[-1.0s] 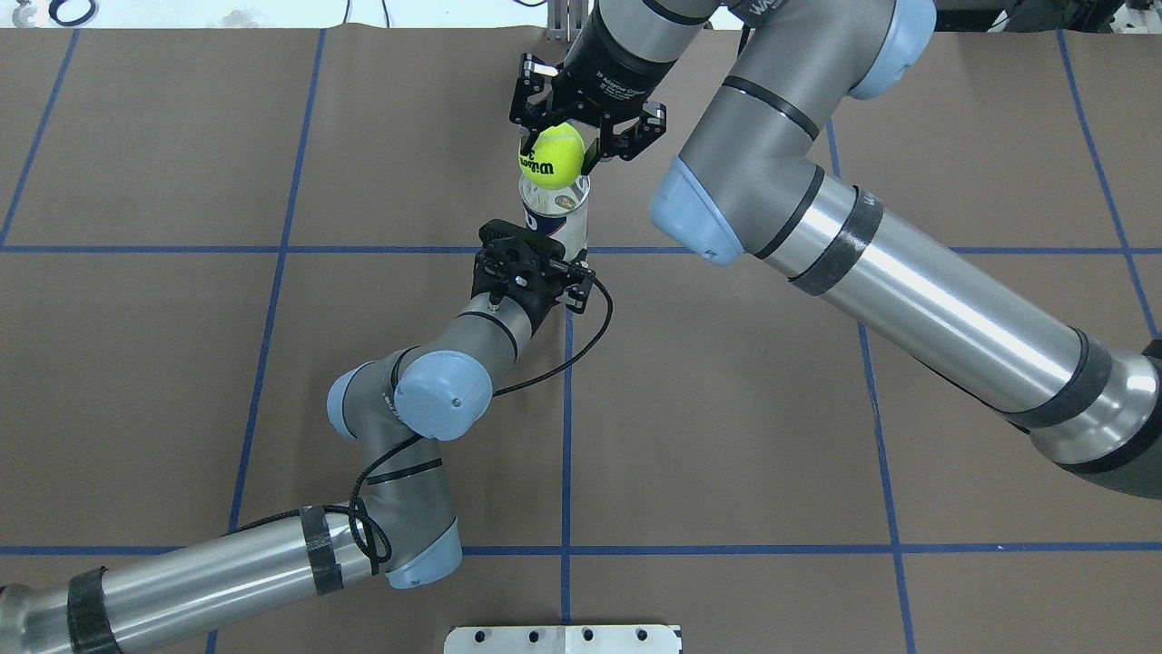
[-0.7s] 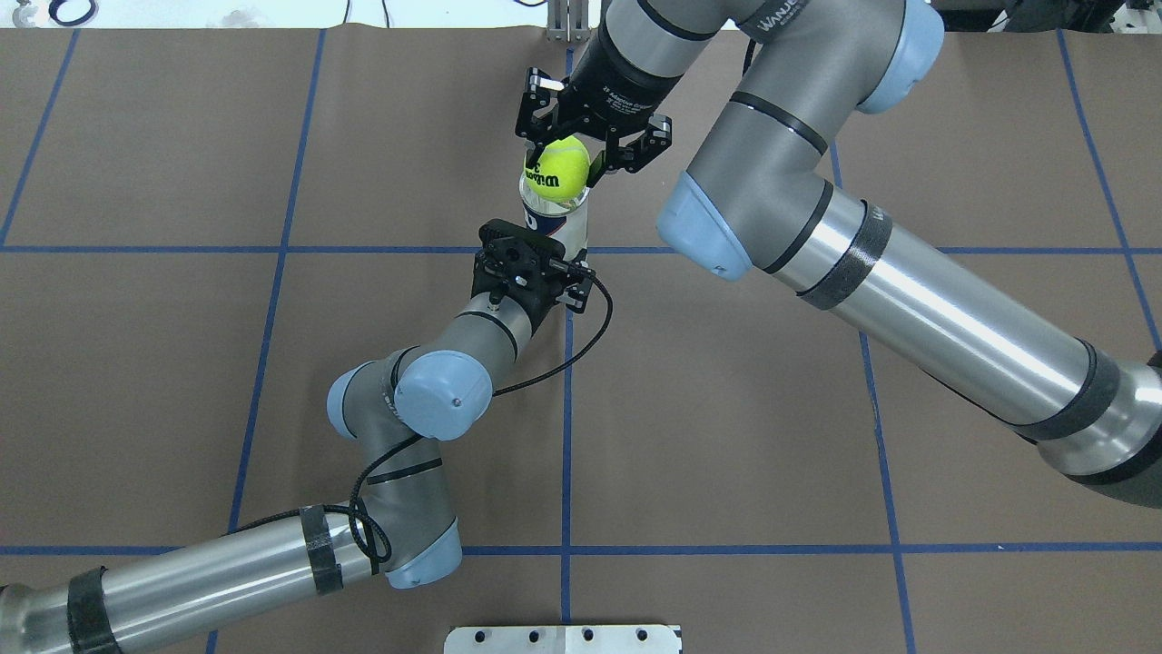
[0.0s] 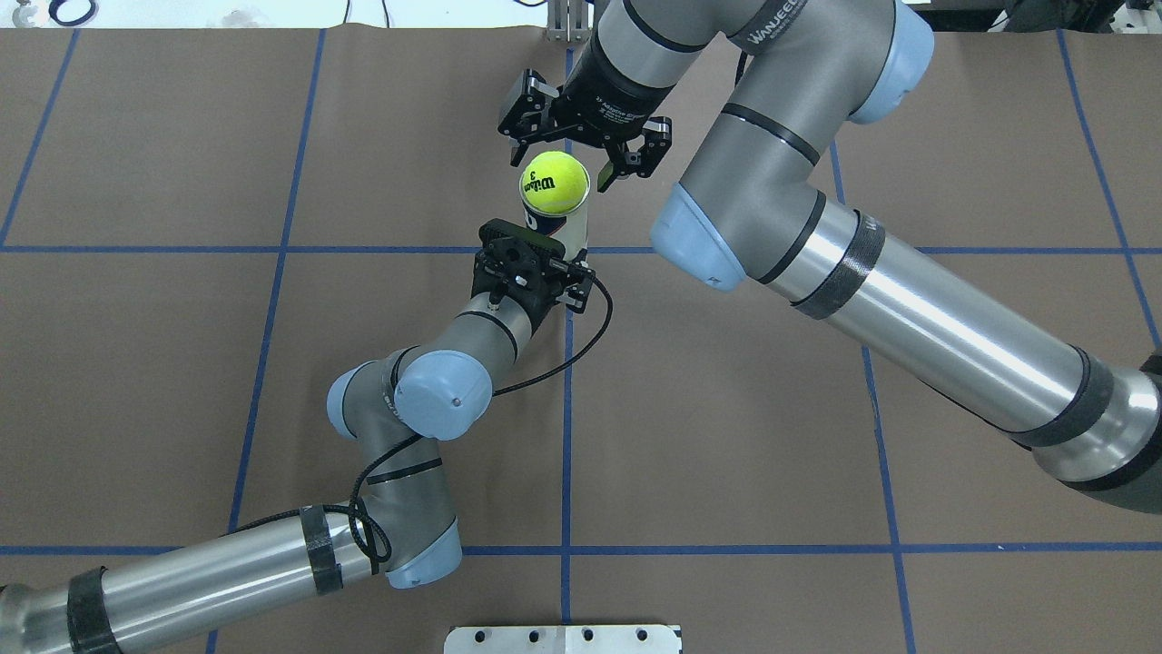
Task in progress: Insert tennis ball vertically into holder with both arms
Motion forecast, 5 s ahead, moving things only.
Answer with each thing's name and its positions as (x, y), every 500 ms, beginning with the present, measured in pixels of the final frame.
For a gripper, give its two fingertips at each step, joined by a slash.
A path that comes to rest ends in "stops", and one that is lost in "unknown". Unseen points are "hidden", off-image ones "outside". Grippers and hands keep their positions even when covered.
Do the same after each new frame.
yellow tennis ball: (554, 184) (552, 185) (548, 187) (548, 189) (548, 190) (549, 198) (551, 213) stops
robot's left gripper: (536, 237)/(580, 254) (529, 238)/(580, 257) (521, 239)/(582, 262) (521, 238)/(582, 262) (520, 238)/(581, 261) (520, 238)/(580, 261) (520, 239)/(580, 262) (527, 240)/(588, 264) (492, 256)/(554, 282) (424, 307)/(488, 341) (327, 237)/(395, 266)
robot's right gripper: (518, 156)/(596, 179) (514, 155)/(594, 178) (512, 149)/(592, 173) (532, 152)/(568, 162) (549, 164)/(549, 164) (544, 185)/(544, 185) (540, 176)/(541, 176) (526, 134)/(576, 148) (552, 51)/(634, 84) outside/(730, 10) outside/(947, 15)

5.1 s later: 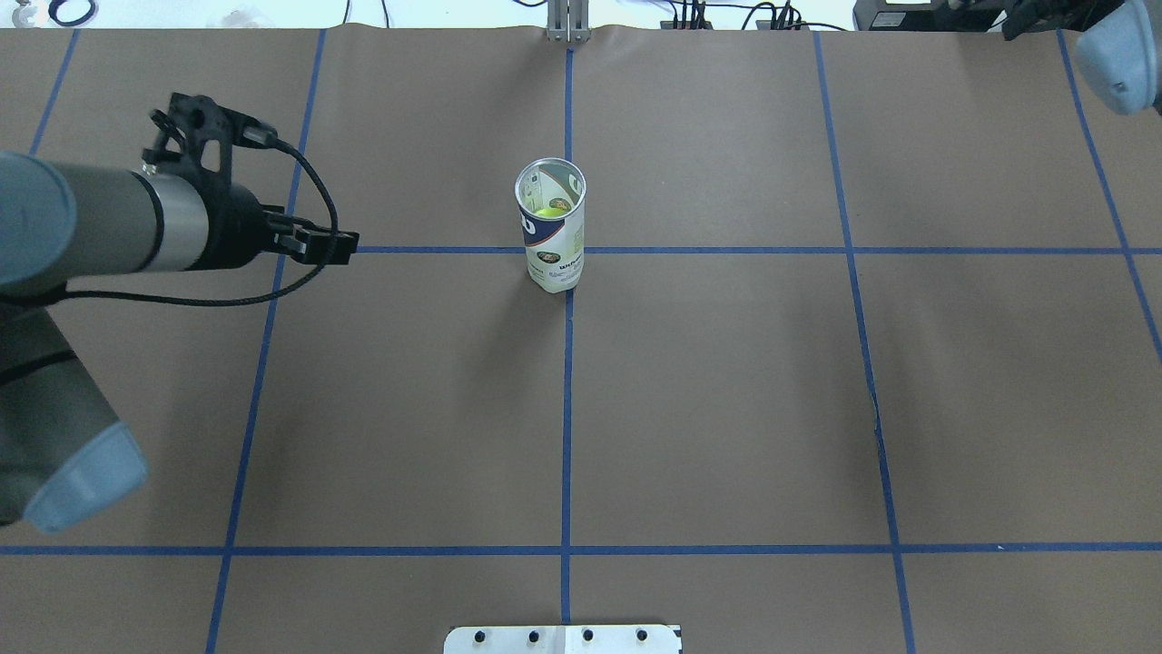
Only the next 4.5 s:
robot's left gripper: (280, 216)/(349, 241) (76, 155)/(159, 176) outside outside outside outside outside stops
robot's right gripper: (937, 19)/(1001, 29) (1070, 124)/(1133, 117) outside outside outside outside outside outside outside outside

